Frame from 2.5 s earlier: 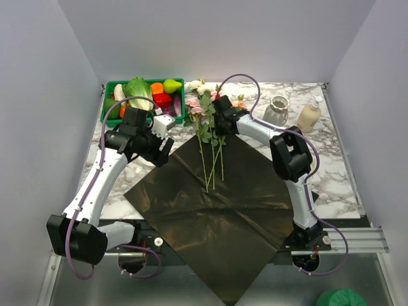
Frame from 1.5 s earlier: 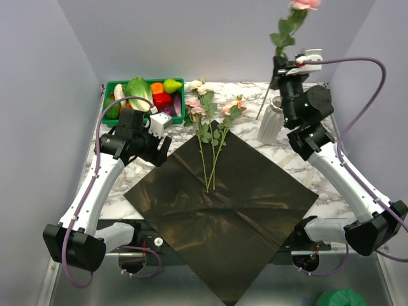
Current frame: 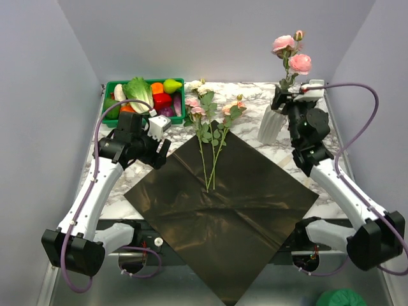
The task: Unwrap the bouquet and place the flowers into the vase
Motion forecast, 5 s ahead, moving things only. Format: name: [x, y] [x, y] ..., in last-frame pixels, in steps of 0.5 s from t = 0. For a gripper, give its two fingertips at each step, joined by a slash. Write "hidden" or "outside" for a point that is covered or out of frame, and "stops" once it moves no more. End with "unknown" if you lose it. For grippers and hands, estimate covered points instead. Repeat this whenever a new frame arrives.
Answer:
peach rose stem: [227, 124] [227, 124] [227, 124] [227, 124] [227, 124] [228, 124] [229, 125] [230, 125] [241, 101] [285, 45] [305, 28]
robot's left gripper: [150, 151]/[165, 161] [149, 151]/[165, 160] [145, 150]/[164, 162] [144, 151]/[162, 164] [141, 153]/[160, 166] stops
robot's right gripper: [276, 87]/[298, 87] [249, 133]/[267, 129] [221, 134]/[238, 134] [210, 141]/[230, 141] [211, 142]/[229, 143] [218, 139]/[232, 140] [219, 139]/[230, 140] [226, 144]/[227, 144] [229, 116]/[229, 116] [270, 46]/[270, 46] [307, 44]/[307, 44]

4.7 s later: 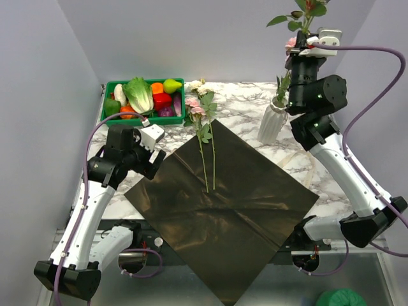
peach rose stem: [302, 22] [307, 32] [310, 31] [309, 34] [298, 61] [291, 89] stops
white rose stem: [206, 110] [206, 110] [206, 110] [206, 110] [206, 110] [206, 110] [206, 110] [206, 110] [206, 110] [207, 111] [214, 100]
robot's right gripper: [302, 30]/[302, 30] [302, 52]/[302, 52] [303, 51]/[303, 51] [303, 50]/[303, 50] [277, 76]/[299, 77] [260, 110]/[283, 109] [219, 136]/[237, 131] [204, 136]/[217, 132] [210, 136]/[219, 134] [213, 137]/[214, 137] [221, 130]/[221, 130]

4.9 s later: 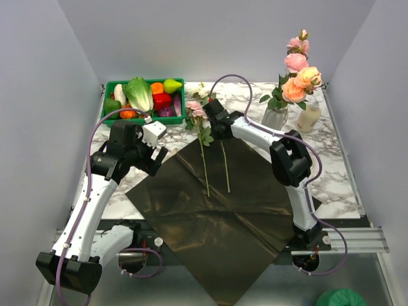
white rose stem: [211, 114] [226, 41] [287, 32] [298, 33] [294, 31] [289, 33] [260, 44] [247, 53] [253, 58] stops
robot's right gripper: [220, 137]/[220, 137] [233, 84]/[233, 84] [287, 30]/[287, 30] [301, 34]/[301, 34] [292, 46]/[292, 46] [287, 53]/[290, 53] [274, 74]/[298, 78] [263, 106]/[282, 111] [248, 121]/[266, 123] [194, 145]/[215, 138] [187, 145]/[205, 139]

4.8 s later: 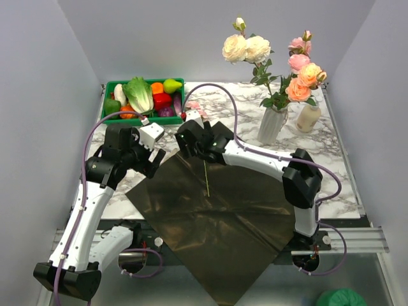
pink rose stem: [200, 130] [200, 130] [198, 130] [200, 132] [199, 112] [235, 92] [316, 65] [376, 38] [333, 29] [306, 27] [294, 27]
robot's right gripper: [186, 149]/[204, 141] [193, 146]/[209, 141] [192, 141]/[200, 139] [201, 144]/[201, 144] [207, 127]/[207, 127] [234, 111]/[234, 111] [383, 66]/[383, 66] [362, 57]/[362, 57] [319, 49]/[319, 49] [295, 40]/[295, 40] [290, 36]/[290, 36]

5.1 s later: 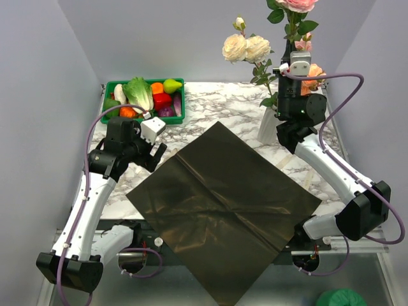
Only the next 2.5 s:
pink rose stem: [292, 27] [282, 36] [269, 52] [282, 79] stops
robot's right gripper: [290, 38]/[290, 38] [281, 55]/[281, 55] [272, 77]/[281, 77] [274, 96]/[294, 99] [267, 132]/[288, 134] [262, 145]/[282, 144]

